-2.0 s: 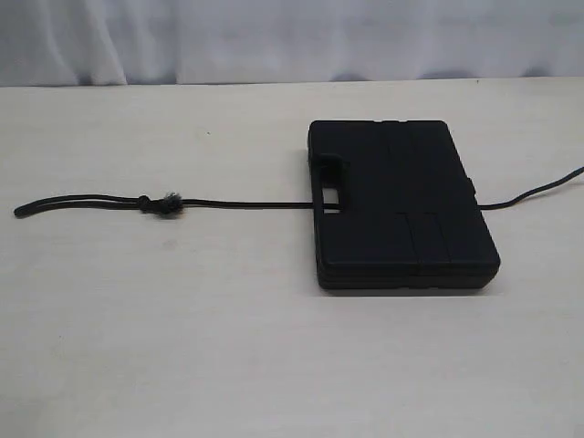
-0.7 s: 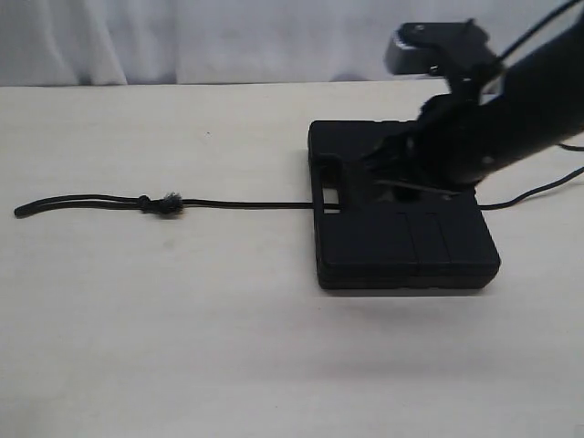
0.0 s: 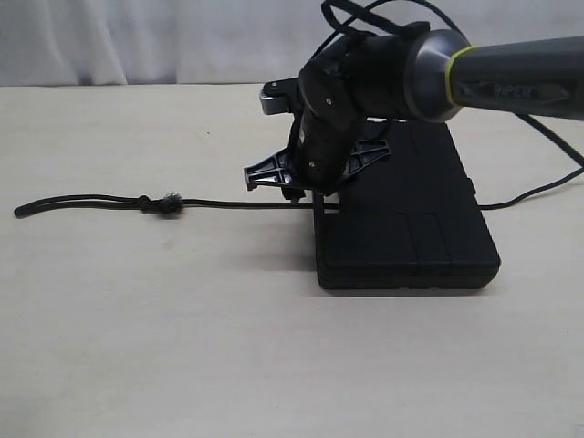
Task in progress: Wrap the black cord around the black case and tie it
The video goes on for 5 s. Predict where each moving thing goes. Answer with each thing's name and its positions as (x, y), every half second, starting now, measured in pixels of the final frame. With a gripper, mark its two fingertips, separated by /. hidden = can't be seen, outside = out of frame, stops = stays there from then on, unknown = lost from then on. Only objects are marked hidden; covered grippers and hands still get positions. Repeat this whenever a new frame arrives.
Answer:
black plastic case: (402, 204) (402, 204) (402, 204) (402, 204) (402, 204) (402, 204) (402, 203) (394, 195) (368, 175) (387, 167) (411, 165)
robot's right gripper: (291, 197)/(325, 191) (295, 203)/(328, 196) (298, 212)/(330, 204) (298, 207)/(330, 198) (304, 205)/(326, 199) (305, 204)/(326, 198) (307, 209)/(328, 203) (320, 184)/(334, 180) (330, 114)/(351, 111) (353, 102)/(372, 107) (404, 99)/(426, 99)

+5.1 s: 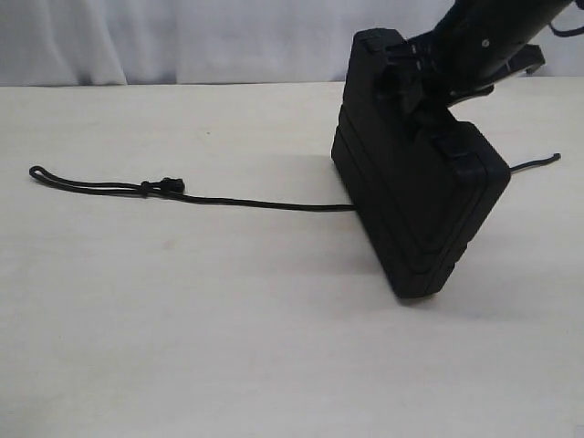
black plastic case: (415, 165) (417, 165) (417, 165) (414, 166) (407, 166) (404, 167) stops
robot's right gripper: (404, 111)/(429, 110) (404, 118)/(429, 116) (408, 100)/(434, 98) (406, 106)/(427, 105) (400, 105)/(421, 110) (396, 106)/(417, 110) stops

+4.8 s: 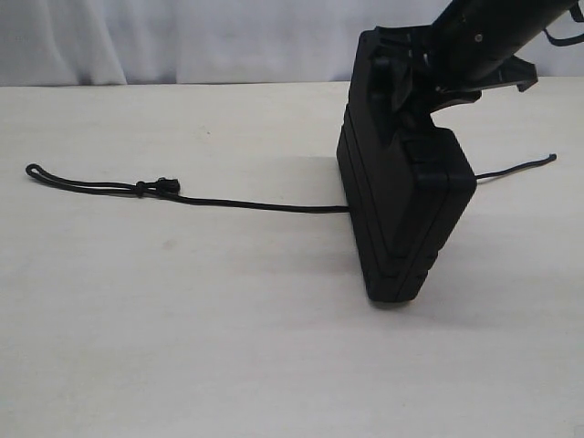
black cord: (271, 207) (271, 207) (271, 207) (271, 207) (271, 207) (271, 207) (271, 207) (273, 213) (292, 213) (306, 212) (309, 211)
robot's left gripper: outside outside outside (76, 178)/(108, 207) (93, 180)/(113, 221) (106, 162)/(107, 208) (127, 162)/(127, 206) (135, 208)/(136, 209) (194, 237)/(221, 228) (187, 215)/(172, 240) (212, 223)/(188, 244)

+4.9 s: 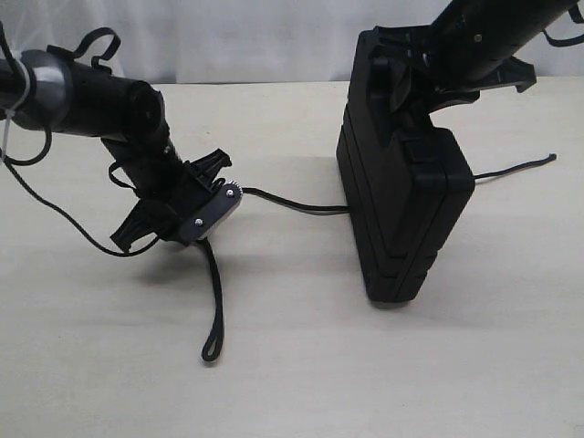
black cord: (306, 212) (329, 206) (346, 186) (352, 156) (360, 150) (360, 150) (359, 150) (358, 147) (363, 148) (371, 150) (379, 152)
robot's left gripper: (211, 224)/(187, 245) (201, 234)/(200, 236) (221, 181)/(222, 183) (227, 118)/(228, 120) (241, 99)/(242, 101) (248, 86)/(248, 88) (236, 86)/(236, 89) (240, 73)/(240, 75) (241, 76)/(242, 78) (251, 87)/(252, 89) (284, 101)/(284, 103)

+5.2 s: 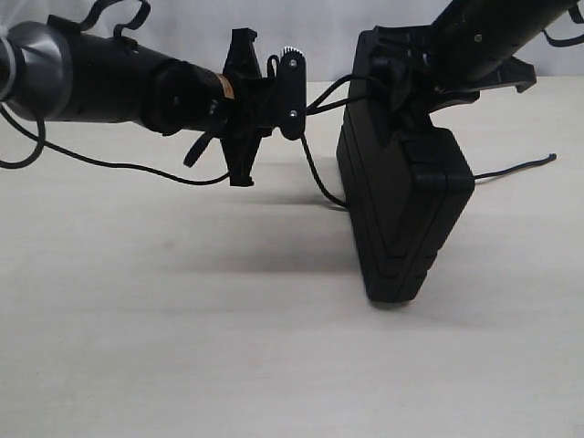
black cord: (381, 153) (383, 151) (388, 151) (406, 159) (423, 166) (423, 164) (422, 166) (423, 165) (427, 164) (424, 167) (421, 172)
robot's left gripper: (282, 117)/(282, 120) (281, 84)/(281, 86) (302, 73)/(301, 75) (314, 94)/(314, 96) (355, 112)/(354, 115) (354, 117)/(353, 124) (355, 102)/(351, 145) (339, 82)/(336, 135) (335, 103)/(334, 123) (364, 147)/(364, 147) (330, 110)/(329, 139)

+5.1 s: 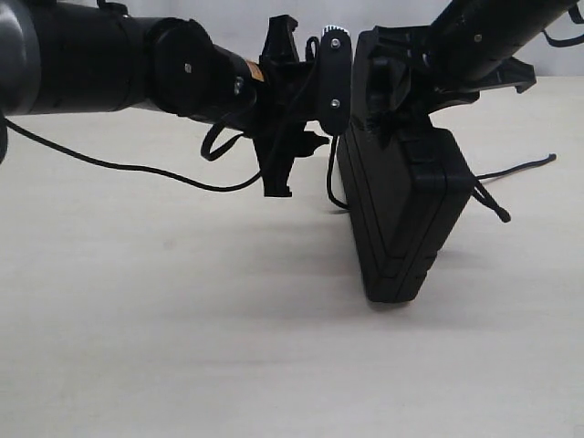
black plastic case: (402, 167) (402, 167) (402, 167) (392, 167) (343, 177) (337, 197) (334, 221) (332, 228) stops
black cord: (422, 172) (422, 172) (421, 172) (417, 172) (394, 175) (388, 186) (381, 202) (379, 206) (379, 206) (379, 200) (379, 181)
robot's left gripper: (329, 105)/(327, 144) (301, 92)/(305, 119) (239, 54)/(241, 58) (239, 60)/(241, 63) (239, 68)/(240, 71) (176, 70)/(178, 73) (177, 74)/(179, 76) (290, 148)/(290, 168) (341, 201)/(338, 245) (338, 195)/(338, 198) (343, 162)/(343, 164)
robot's right gripper: (390, 108)/(411, 112) (390, 108)/(411, 112) (390, 106)/(411, 111) (380, 105)/(400, 109) (302, 121)/(322, 127) (258, 192)/(270, 193) (245, 191)/(279, 193) (378, 145)/(416, 143) (461, 196)/(493, 208) (409, 199)/(436, 206) (404, 212)/(414, 212)

